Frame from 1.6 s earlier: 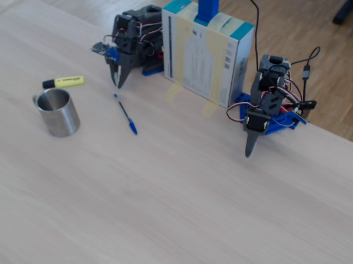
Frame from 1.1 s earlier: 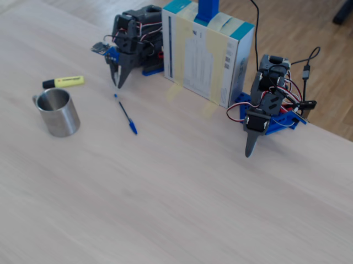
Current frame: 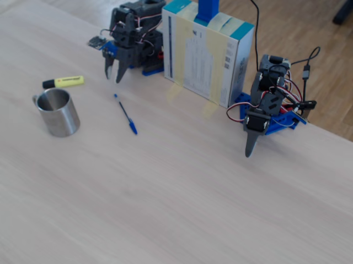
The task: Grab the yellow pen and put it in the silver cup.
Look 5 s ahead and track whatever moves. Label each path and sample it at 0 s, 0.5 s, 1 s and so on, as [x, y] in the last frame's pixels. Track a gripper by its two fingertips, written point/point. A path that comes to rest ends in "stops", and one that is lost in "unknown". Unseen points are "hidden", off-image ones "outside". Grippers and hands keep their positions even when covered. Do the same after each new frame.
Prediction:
gripper: [111, 87]/[110, 84] [105, 79]/[104, 76] [82, 67]/[85, 65] [58, 65]/[63, 65] [50, 58]/[57, 58] [53, 67]/[61, 66] [54, 74]/[62, 72] [55, 82]/[63, 78] [60, 88]/[69, 84] [67, 92]/[75, 87] [67, 93]/[76, 87]

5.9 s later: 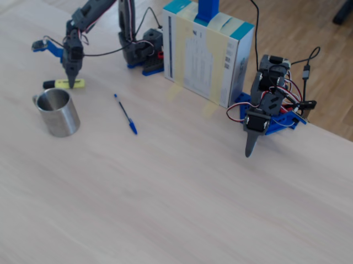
yellow highlighter pen: [64, 84] [55, 77] [46, 69] [35, 57] [30, 45] [30, 34] [37, 51] [36, 73] [31, 83] [35, 94] [38, 100]
gripper: [66, 91]/[69, 89] [56, 86]/[60, 84] [46, 75]/[49, 74] [36, 63]/[38, 63] [25, 42]/[26, 44] [28, 33]/[27, 36] [41, 57]/[39, 59] [40, 78]/[38, 80] [35, 89]/[34, 90] [39, 99]/[38, 100] [43, 107]/[43, 107]

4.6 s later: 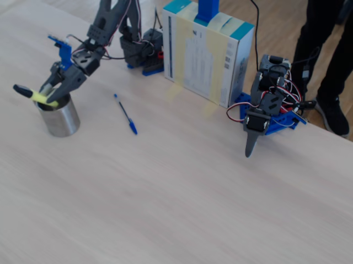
yellow highlighter pen: [36, 96] [39, 101] [43, 104] [48, 106] stops
gripper: [40, 101]/[39, 102] [44, 108]/[44, 108] [45, 109]/[44, 110] [43, 105]/[41, 106] [47, 88]/[44, 90] [61, 68]/[61, 69] [81, 68]/[81, 68] [94, 85]/[94, 85] [110, 91]/[110, 90] stops

